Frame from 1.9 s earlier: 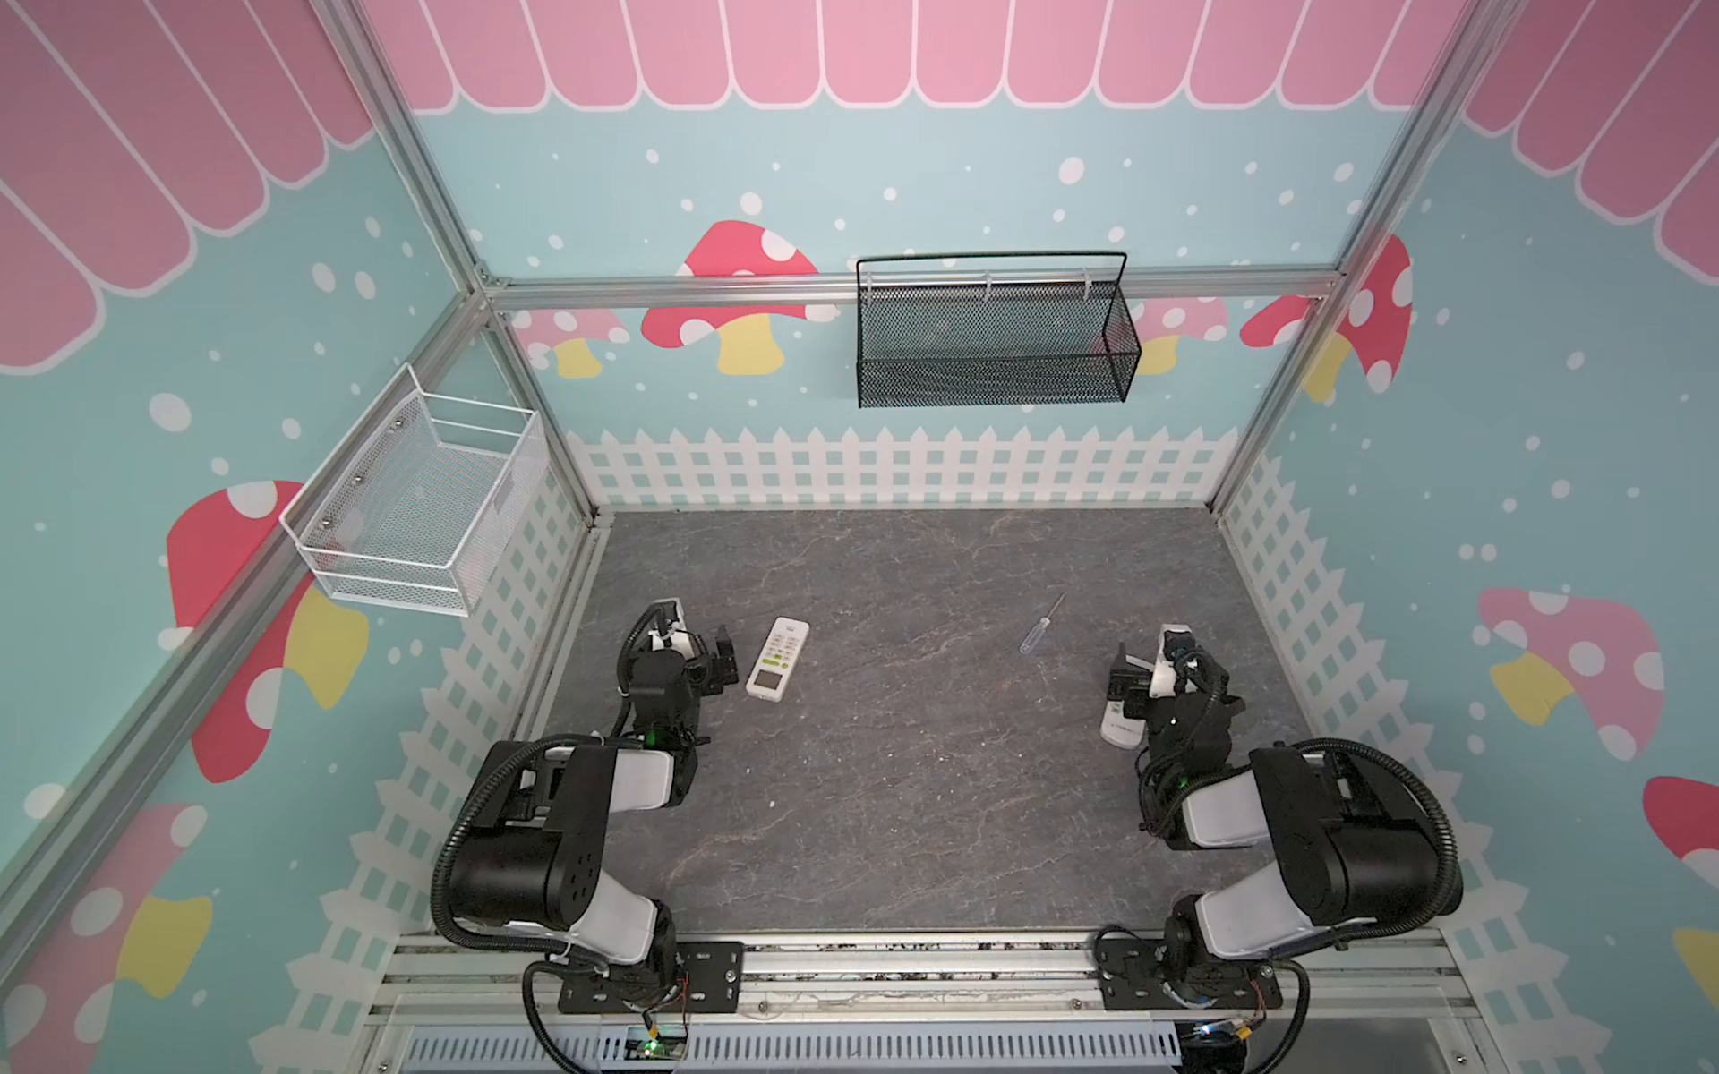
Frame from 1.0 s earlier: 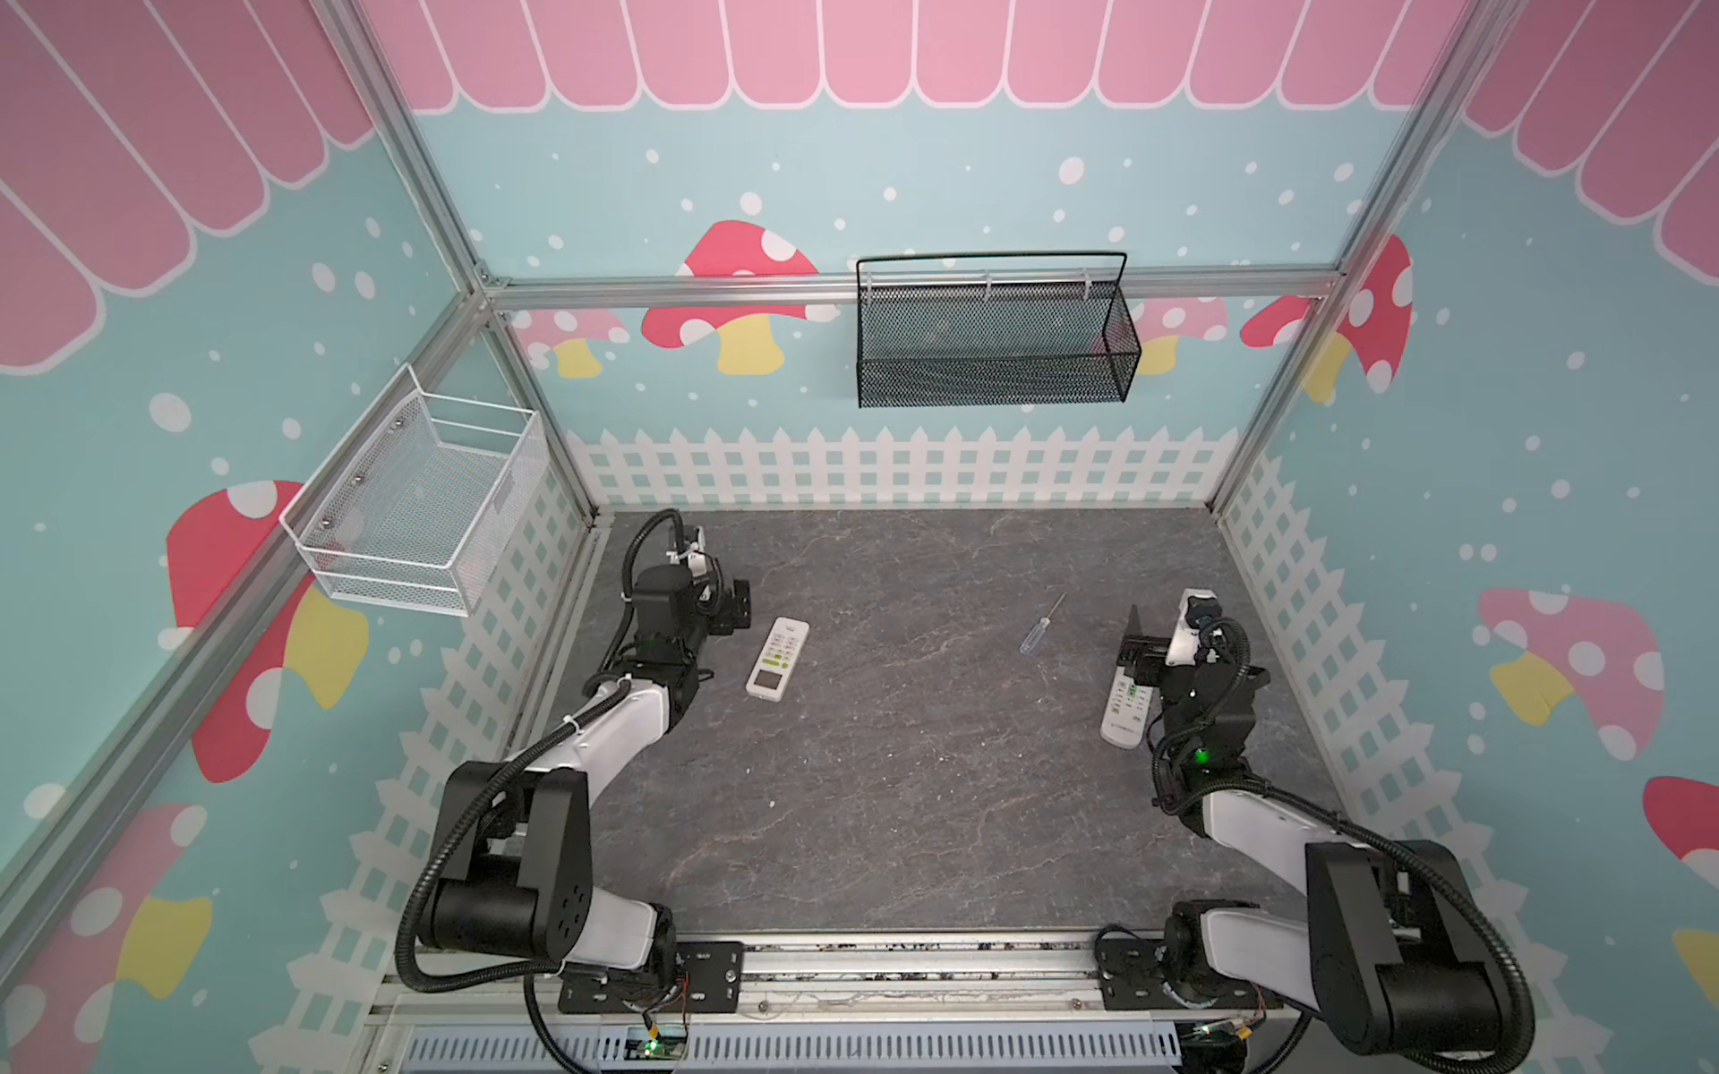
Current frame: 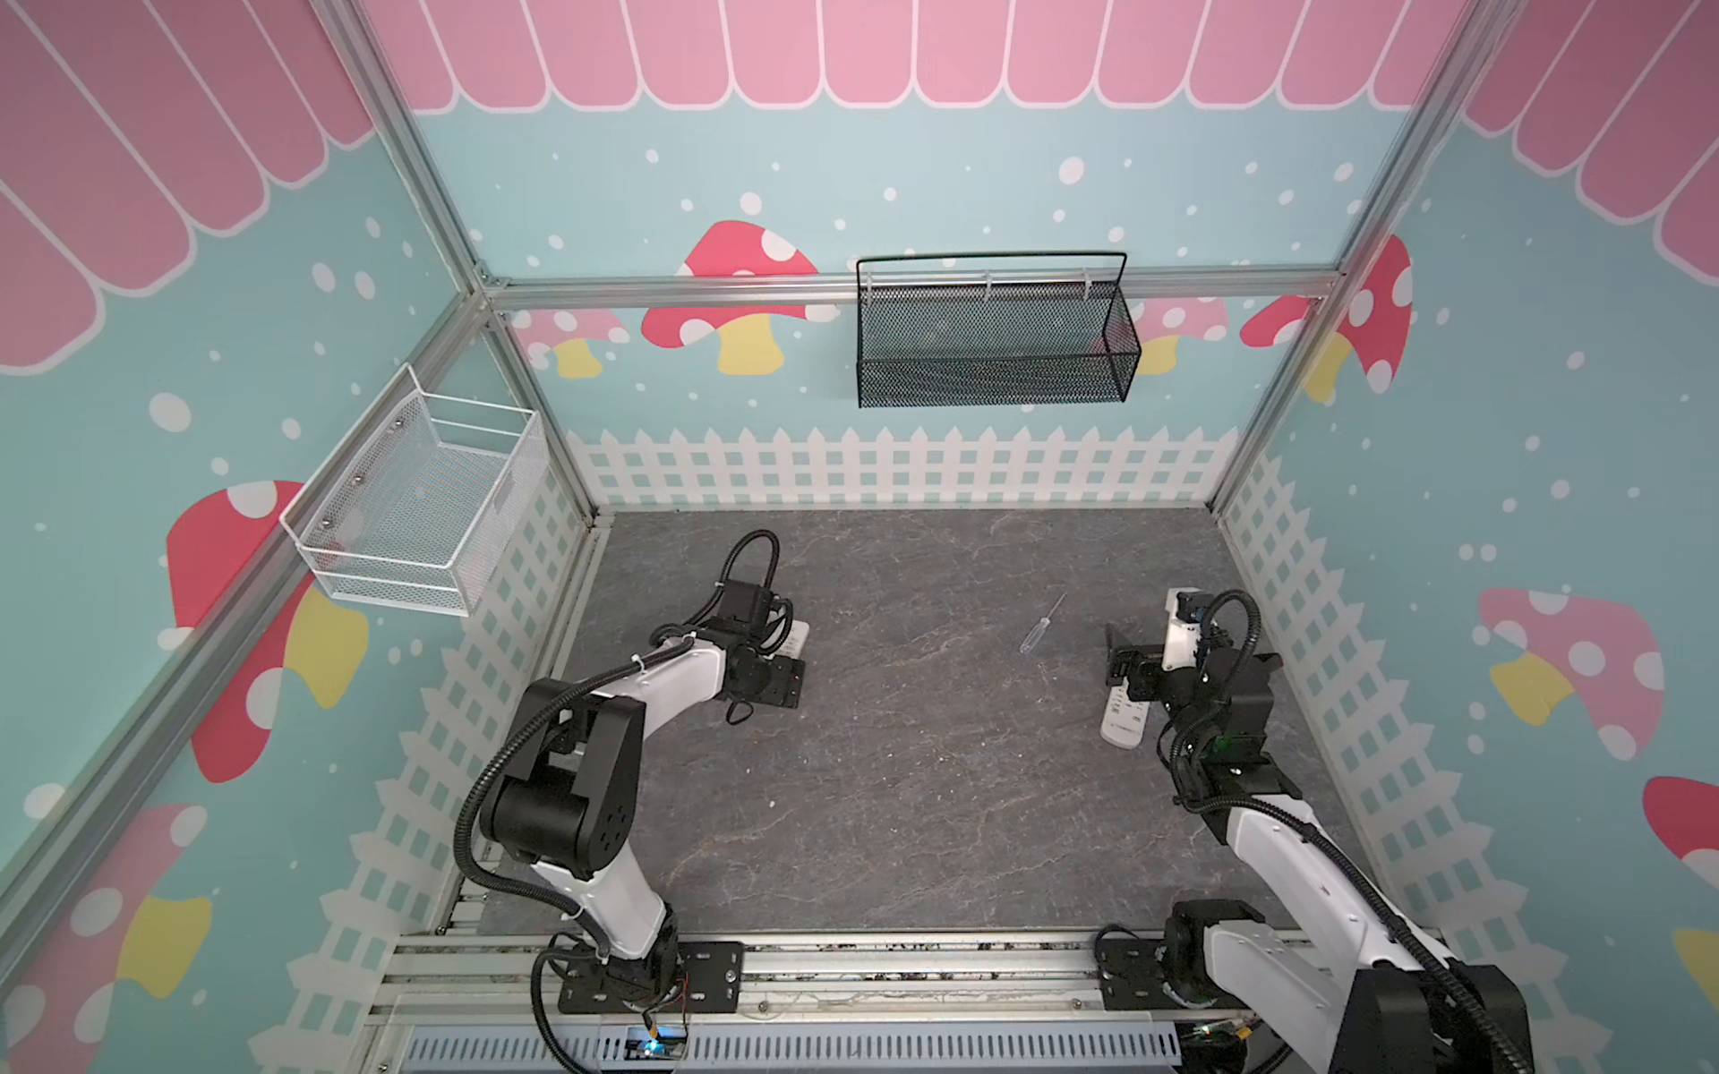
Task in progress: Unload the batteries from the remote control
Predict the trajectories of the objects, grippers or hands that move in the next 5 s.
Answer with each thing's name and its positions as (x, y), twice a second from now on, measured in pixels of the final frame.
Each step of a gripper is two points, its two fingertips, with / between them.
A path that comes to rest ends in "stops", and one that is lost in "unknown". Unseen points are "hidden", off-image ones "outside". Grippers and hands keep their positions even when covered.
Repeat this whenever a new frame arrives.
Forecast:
white remote control: (776, 658) (782, 658) (782, 658) (782, 658) (784, 660) (786, 658) (789, 658) (799, 644) (848, 598) (894, 595) (916, 642)
robot's left gripper: (744, 679)/(796, 688) (759, 674)/(790, 680) (757, 681)/(796, 689) (762, 680)/(794, 687) (796, 657)/(832, 671) (745, 661)/(800, 667) (760, 683)/(808, 691) (772, 675)/(805, 681) (813, 608)/(845, 619) (853, 609)/(879, 632) (882, 659)/(897, 693)
robot's right gripper: (1110, 627)/(1182, 624) (1104, 635)/(1174, 632) (1100, 637)/(1169, 633) (1098, 638)/(1167, 633) (1084, 628)/(1151, 609) (1063, 636)/(1129, 608) (1066, 635)/(1132, 607) (1064, 634)/(1131, 607) (1052, 645)/(1117, 610) (1022, 641)/(1076, 587) (970, 661)/(980, 608)

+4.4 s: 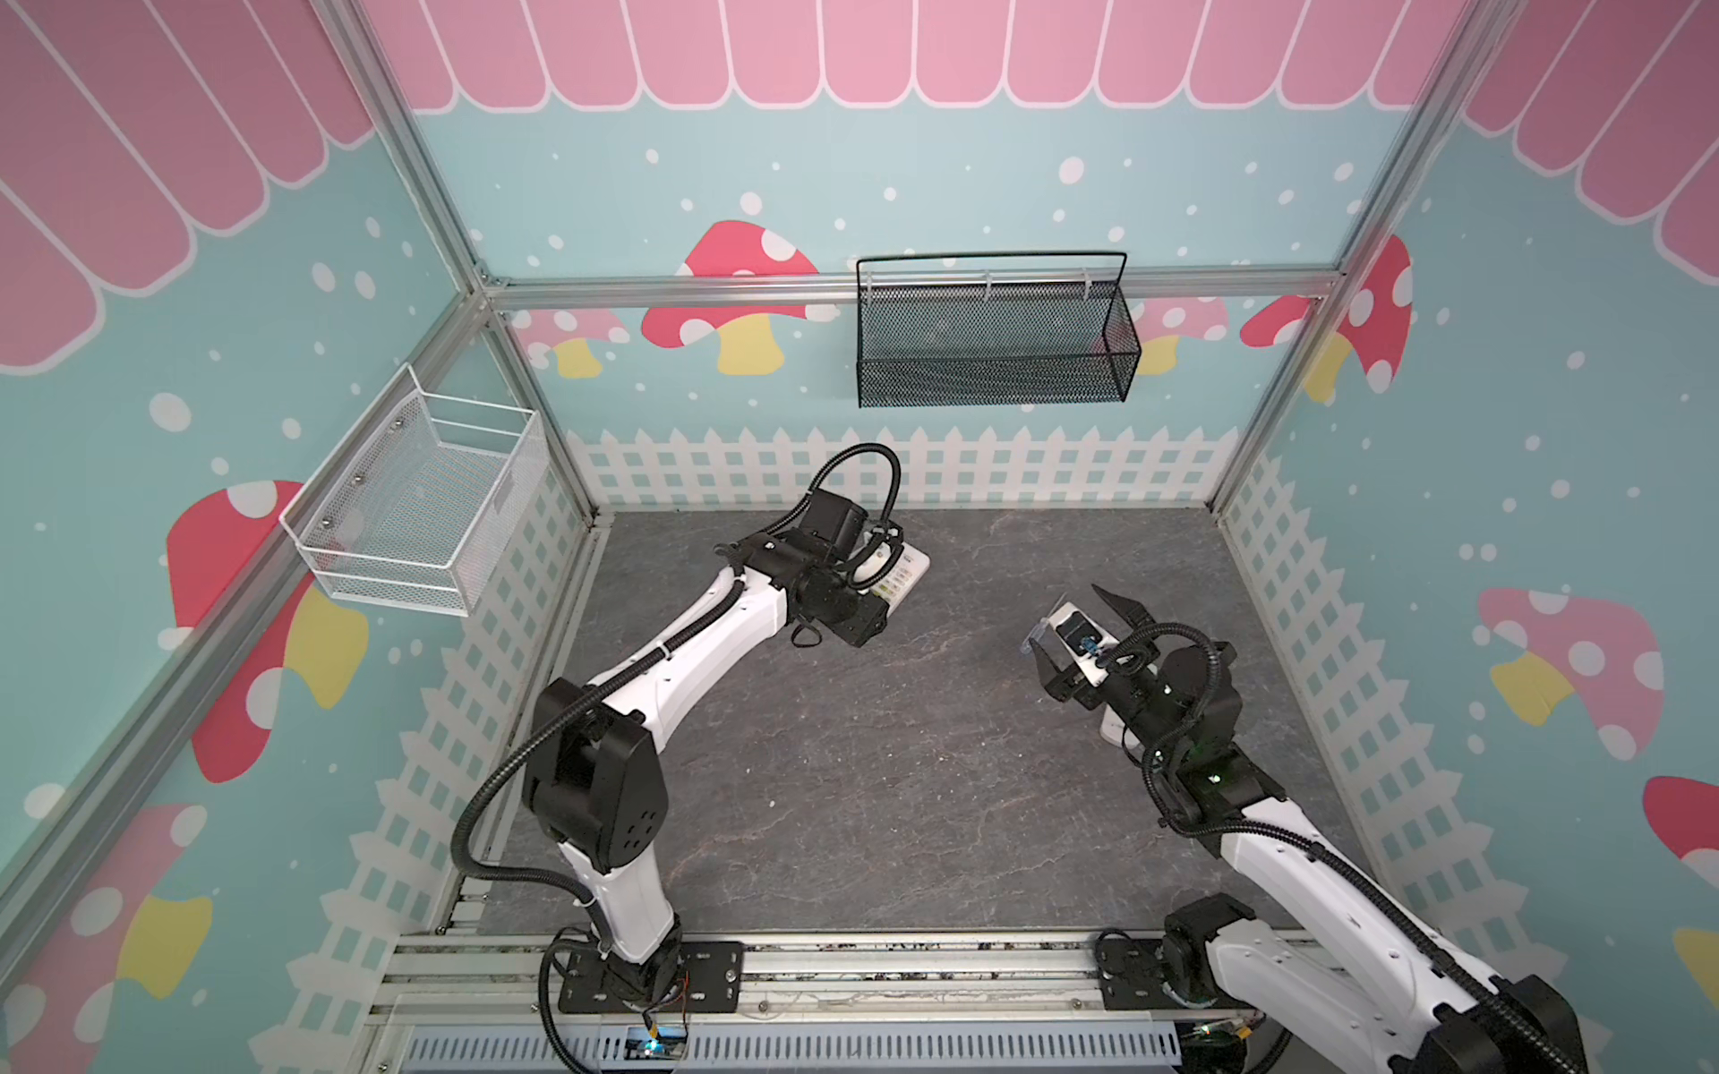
white remote control: (889, 585) (912, 633) (926, 657) (934, 665) (944, 677) (948, 666) (944, 646) (932, 627) (928, 628) (920, 627) (915, 631)
robot's left gripper: (851, 603)/(878, 624) (878, 654)/(894, 686) (887, 662)/(902, 696) (878, 633)/(903, 693) (893, 517)/(924, 595) (886, 553)/(906, 638) (908, 588)/(912, 667) (938, 595)/(937, 654) (938, 618)/(937, 634) (931, 621)/(932, 631) (916, 610)/(923, 616)
robot's right gripper: (1033, 639)/(1092, 589) (978, 661)/(996, 603) (955, 650)/(954, 625) (964, 654)/(964, 646) (976, 670)/(979, 661) (978, 684)/(983, 673) (954, 675)/(959, 664) (936, 661)/(940, 650) (934, 665)/(937, 654) (951, 674)/(968, 629) (1041, 665)/(1102, 634)

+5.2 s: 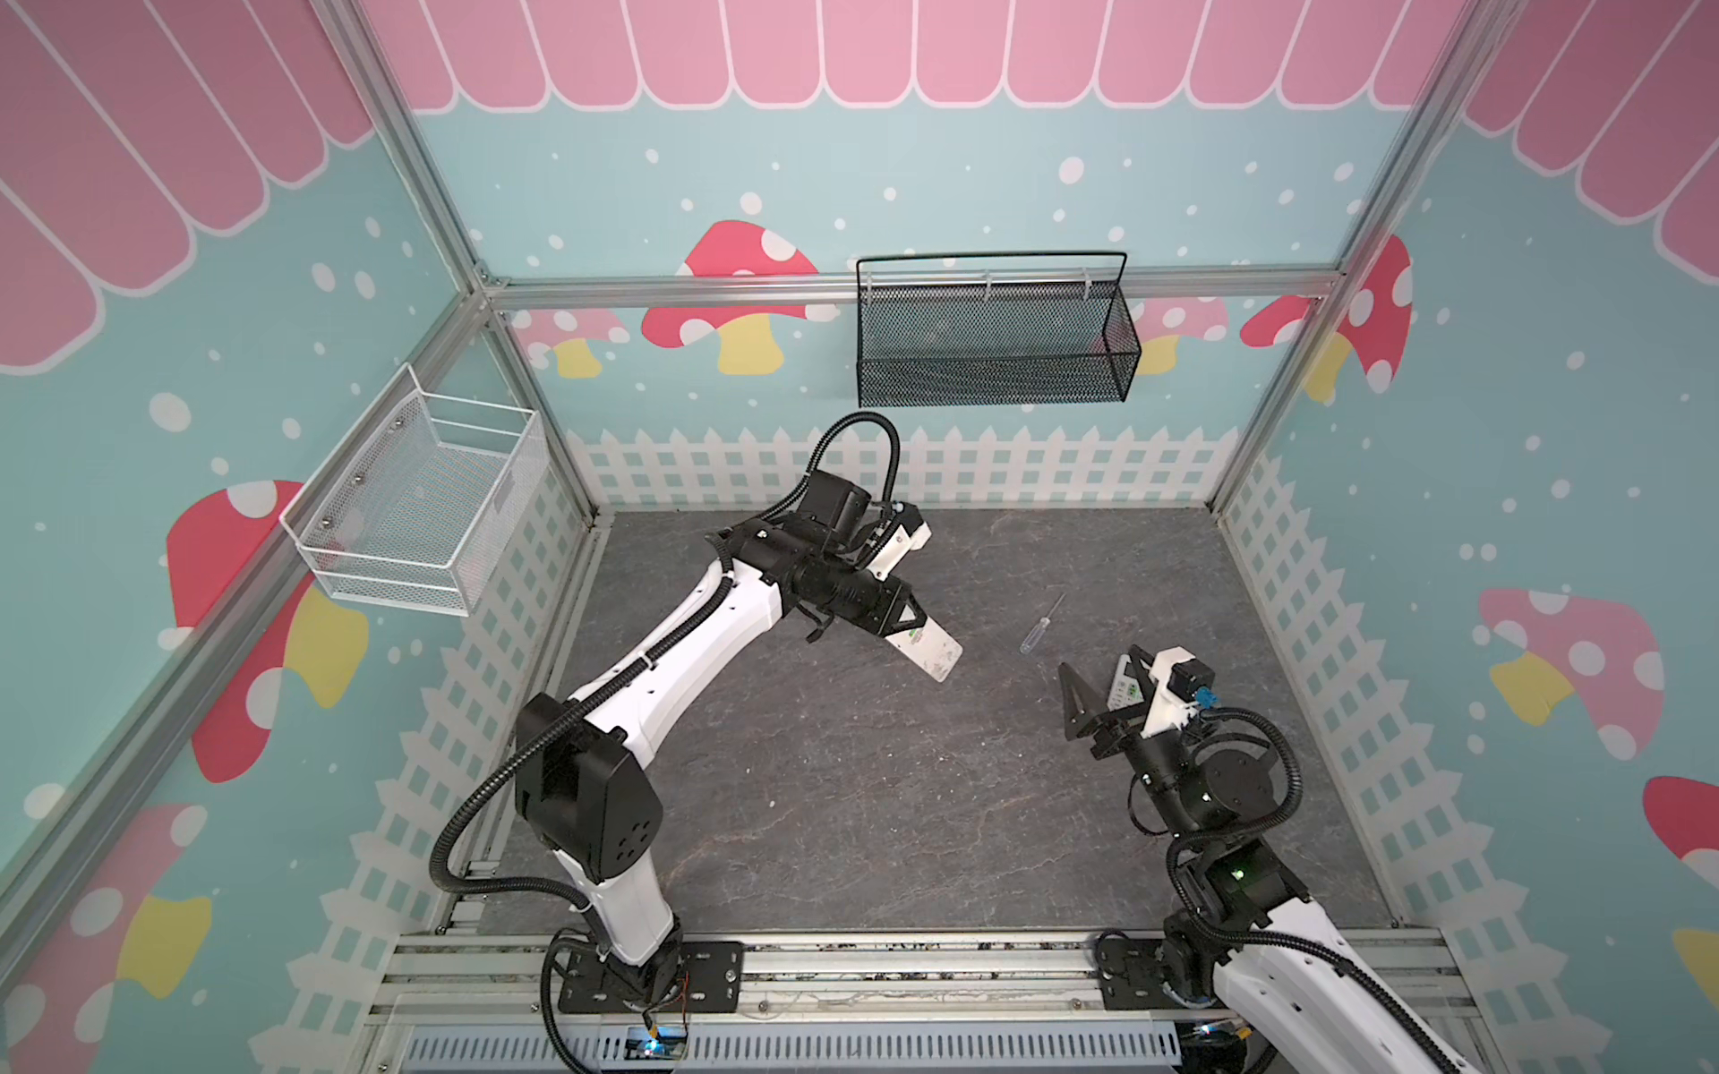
robot's left gripper: (913, 616)/(920, 620) (885, 634)/(891, 632) (865, 632)/(869, 628) (873, 627)/(877, 623) (878, 630)/(882, 626) (875, 633)/(880, 629) (874, 635)/(879, 631) (874, 623)/(878, 619) stops
robot's right gripper: (1062, 665)/(1127, 649) (1022, 670)/(1078, 666) (965, 648)/(999, 650) (938, 633)/(962, 639) (927, 636)/(946, 642) (922, 639)/(935, 643) stops

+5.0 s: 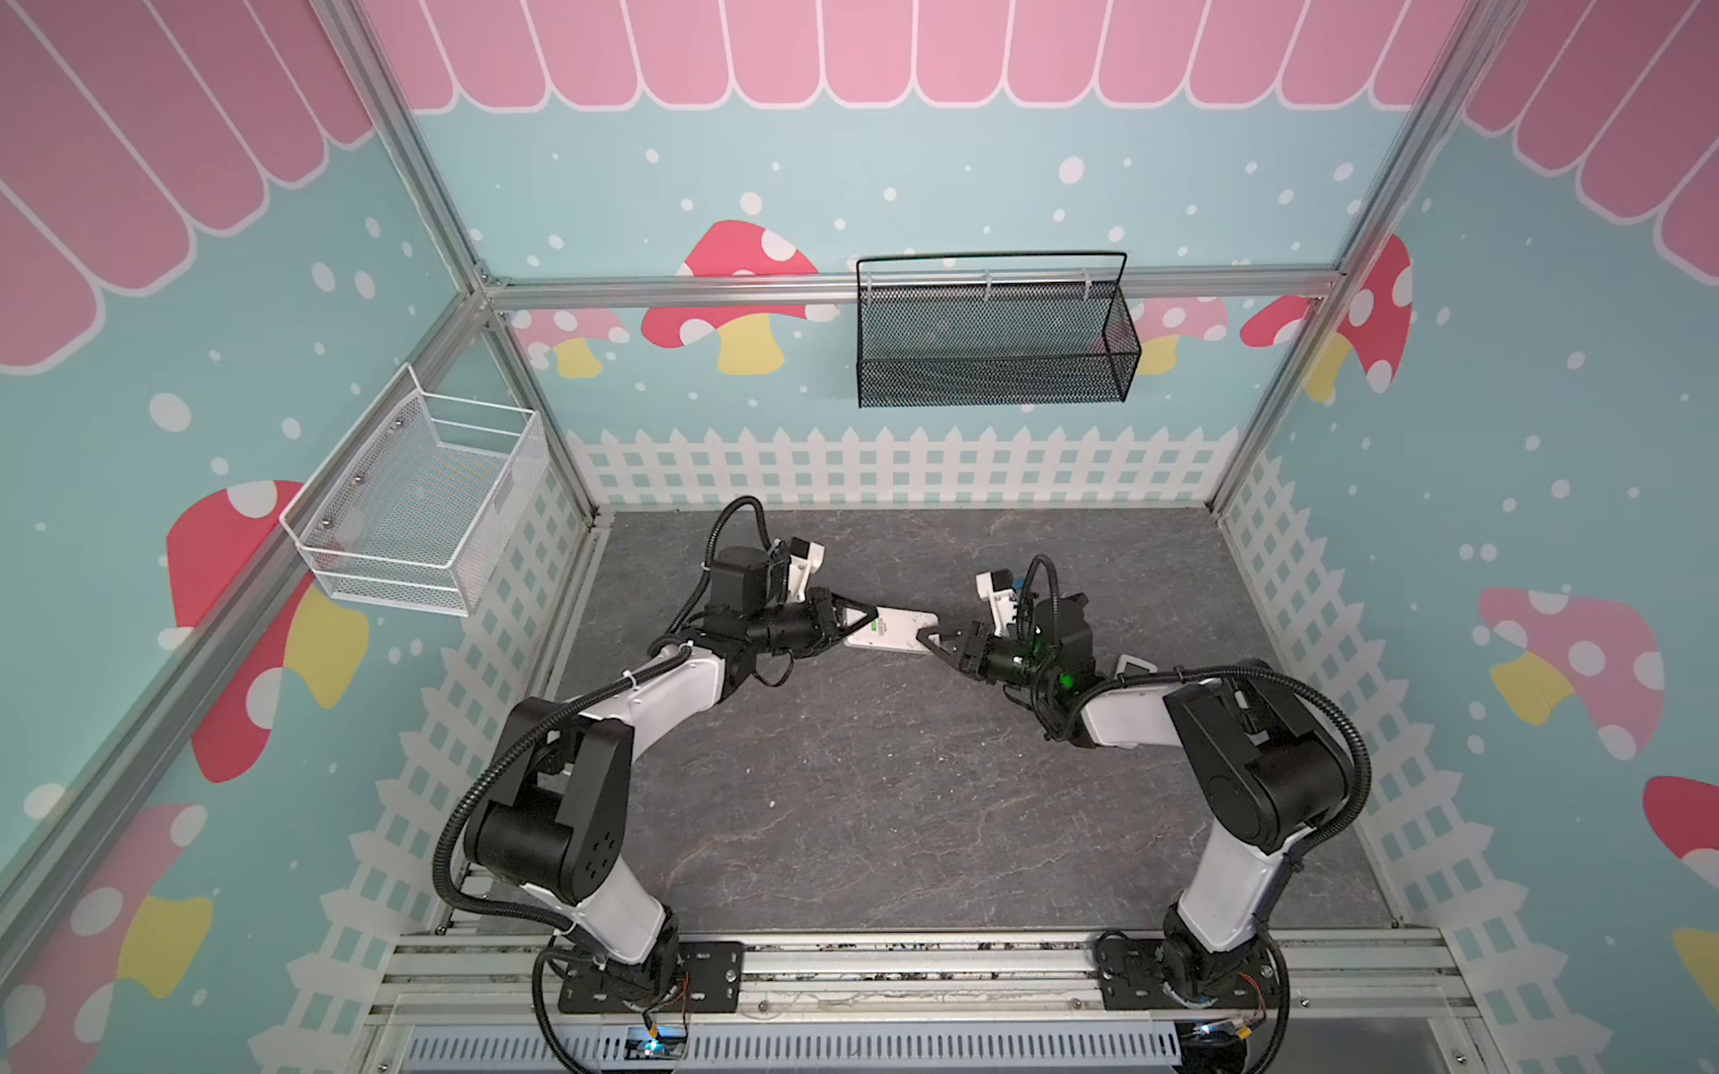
white remote control: (889, 628) (887, 624) (889, 636) (897, 634) (902, 631) (900, 631) (892, 633) (881, 674) (881, 693) (876, 706) (876, 706)
white battery cover: (921, 634) (919, 627) (921, 641) (932, 638) (941, 634) (943, 636) (968, 709) (964, 728) stops
robot's left gripper: (872, 618)/(876, 615) (870, 615)/(875, 612) (873, 626)/(877, 623) (885, 622)/(888, 620) (881, 616)/(884, 614) (881, 619)/(884, 617) (873, 619)/(876, 617) (866, 659)/(871, 656) (864, 680)/(873, 674) (806, 698)/(846, 679) (768, 647)/(821, 628)
robot's right gripper: (918, 634)/(927, 640) (914, 627)/(923, 633) (925, 639)/(933, 643) (921, 637)/(931, 641) (928, 633)/(932, 636) (950, 640)/(953, 642) (970, 650)/(975, 653) (999, 649)/(1015, 653) (1031, 656)/(1062, 666) (1034, 643)/(1065, 655) (1028, 633)/(1059, 644)

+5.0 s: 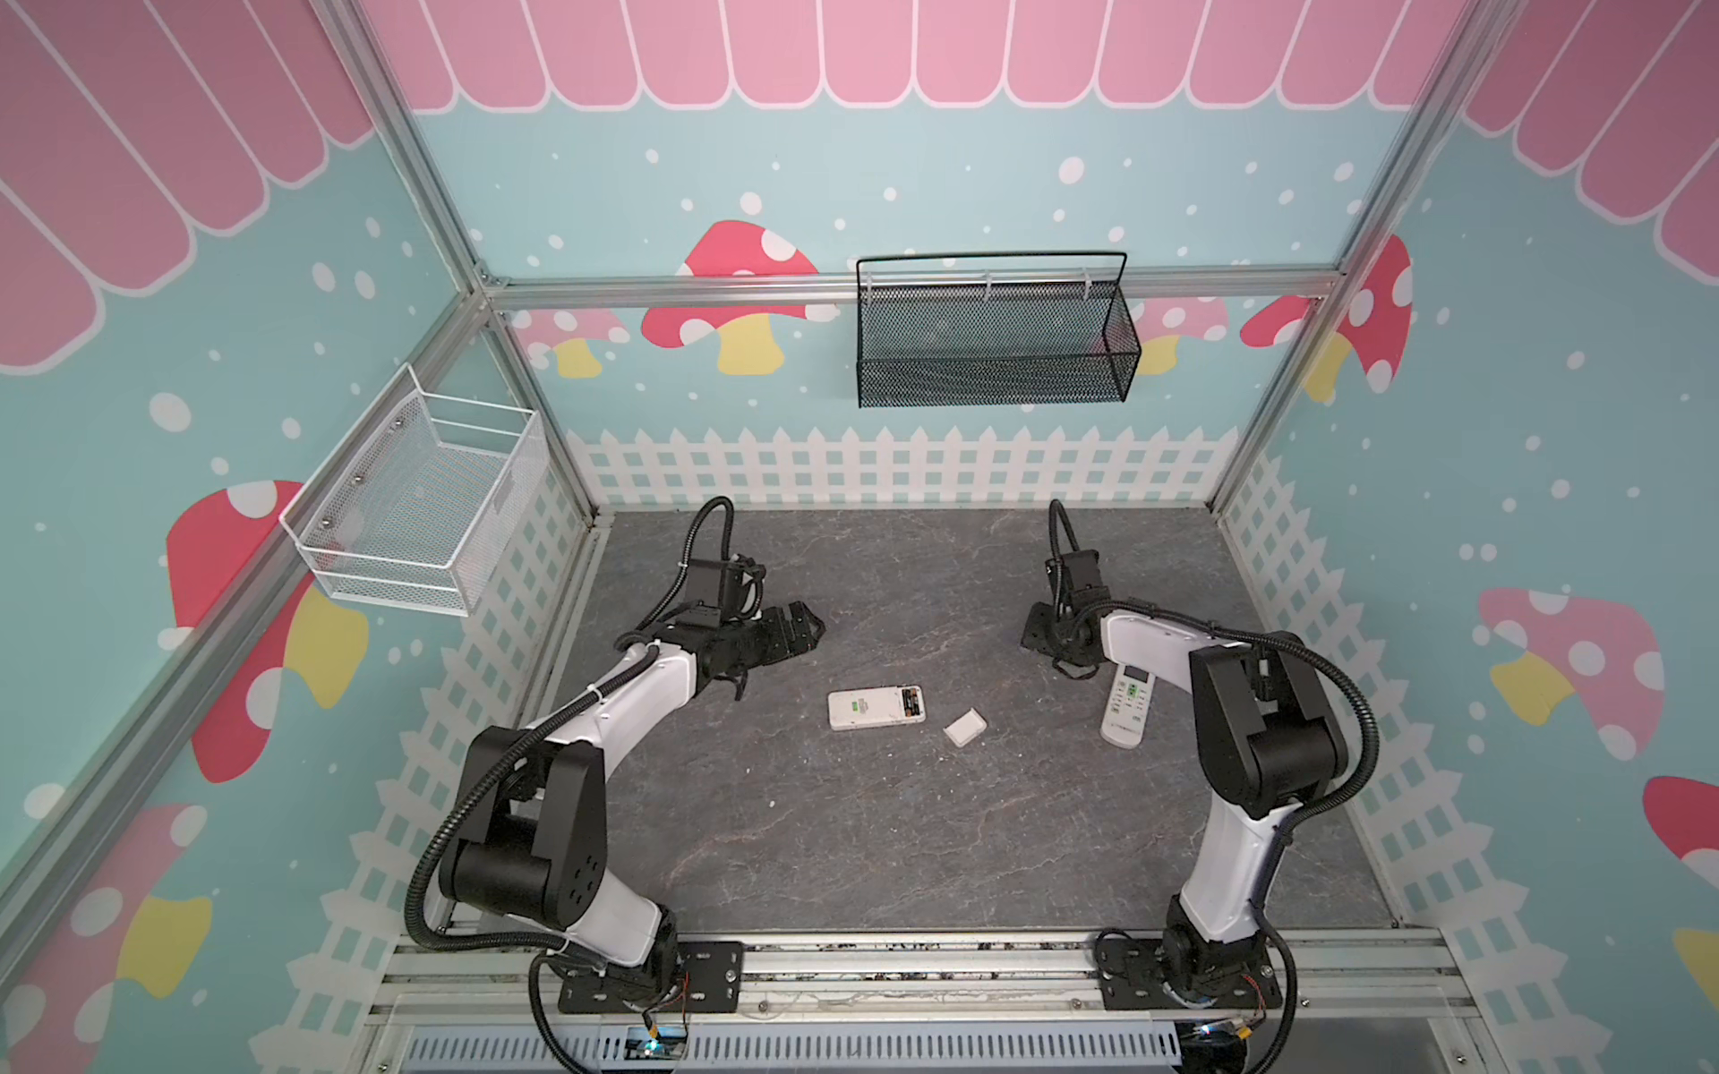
clear-handled screwdriver: hidden hidden hidden (1020, 592) (967, 580) (931, 616) (913, 632) (903, 613) (884, 571) (891, 560) (898, 555)
robot's left gripper: (768, 647)/(821, 628) (754, 638)/(808, 619) (748, 604)/(798, 590) (759, 530)/(804, 539) (803, 521)/(828, 554) (860, 573)/(869, 617) (883, 604)/(886, 618) (884, 607)/(885, 608) (838, 544)/(838, 545) (842, 551)/(843, 551) (859, 553)/(859, 553)
robot's right gripper: (1028, 633)/(1059, 644) (1025, 633)/(1040, 637) (1035, 652)/(1044, 654) (1020, 615)/(1030, 615) (979, 612)/(987, 604) (943, 638)/(948, 628) (922, 647)/(926, 636) (927, 656)/(952, 613) (922, 599)/(966, 576) (920, 572)/(935, 566) (906, 556)/(910, 545)

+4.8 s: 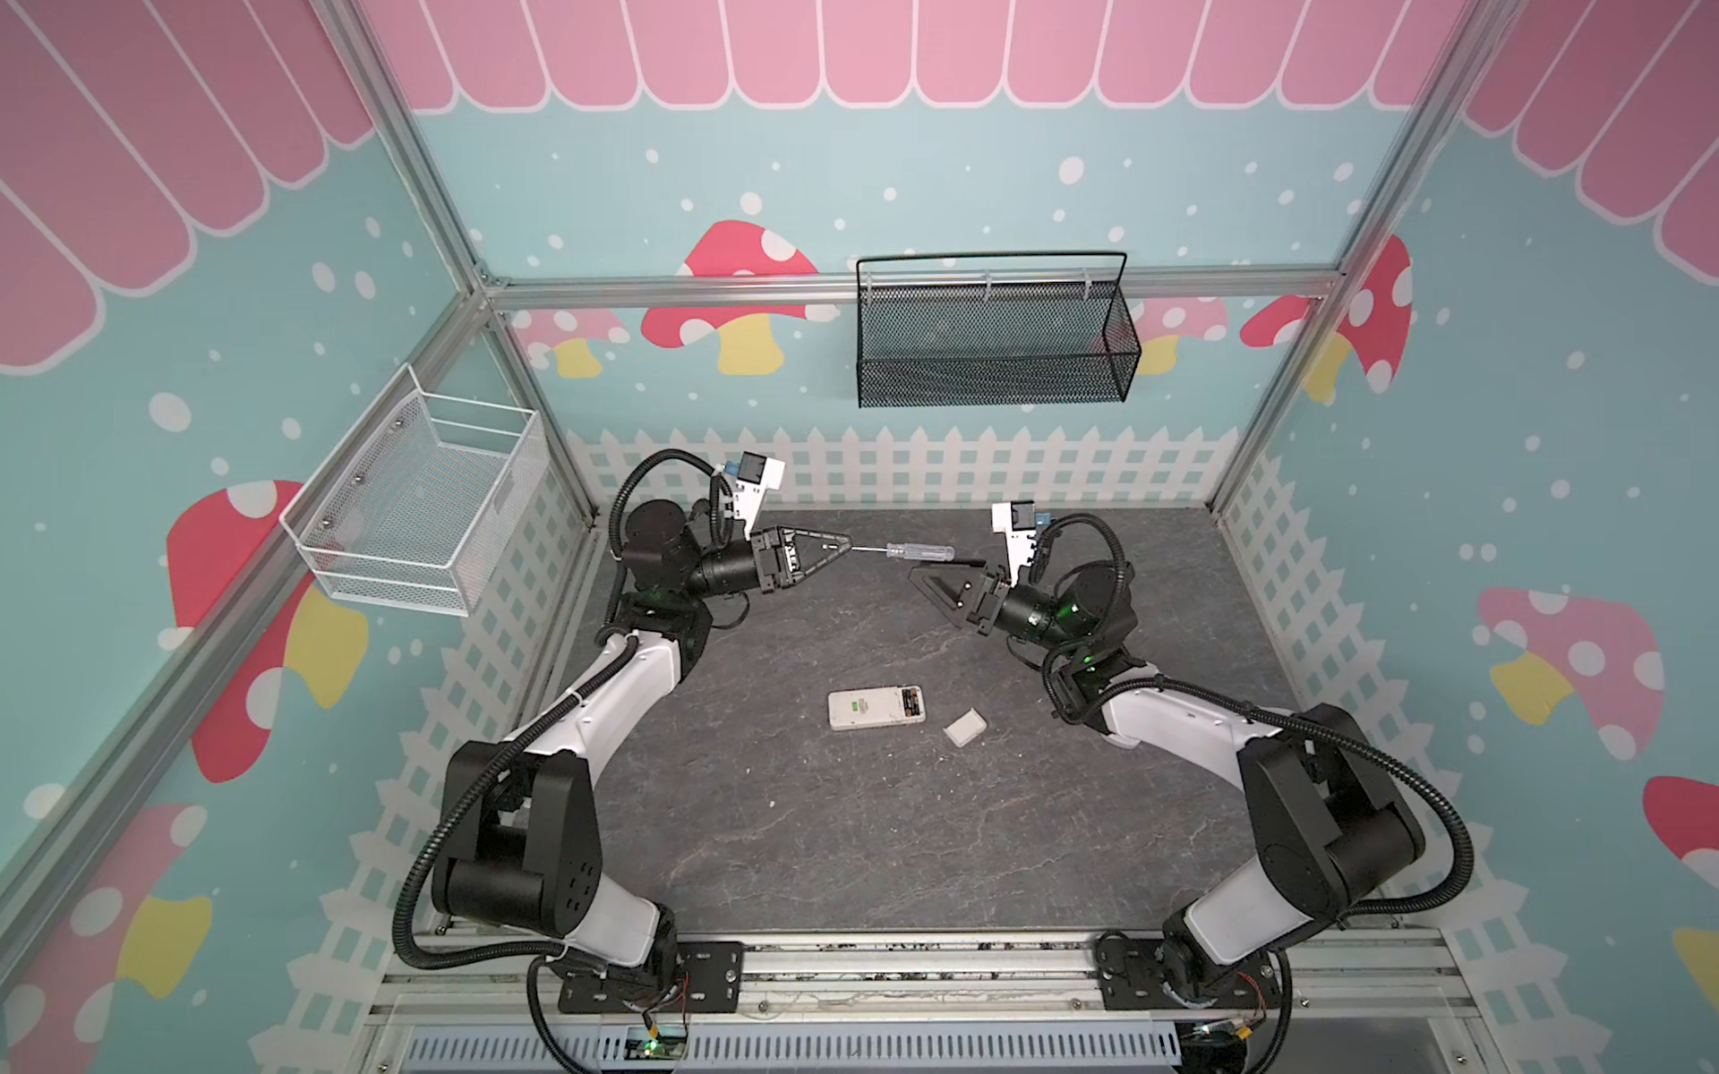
white remote control: (876, 706) (876, 706) (876, 706) (876, 706) (876, 706) (876, 706) (874, 713) (872, 721) (866, 745) (867, 769) (868, 771)
clear-handled screwdriver: (897, 550) (899, 561) (912, 576) (970, 607) (1003, 655) (1003, 690) (995, 705) (987, 718) (974, 734) (948, 743) (938, 748)
robot's left gripper: (849, 543)/(849, 543) (862, 559)/(862, 559) (859, 564)/(860, 564) (840, 577)/(861, 591) (860, 675)/(881, 728) (868, 691)/(883, 742) (871, 689)/(883, 738) (874, 689)/(886, 733) (864, 733)/(870, 762) (867, 758)/(870, 789) (869, 757)/(870, 789)
robot's right gripper: (913, 570)/(920, 561) (893, 555)/(896, 548) (894, 564)/(895, 561) (969, 596)/(972, 593) (996, 653)/(1003, 645) (998, 687)/(1004, 677) (994, 702)/(999, 691) (986, 714)/(990, 704) (973, 734)/(977, 723) (950, 755)/(952, 744) (932, 756)/(933, 745)

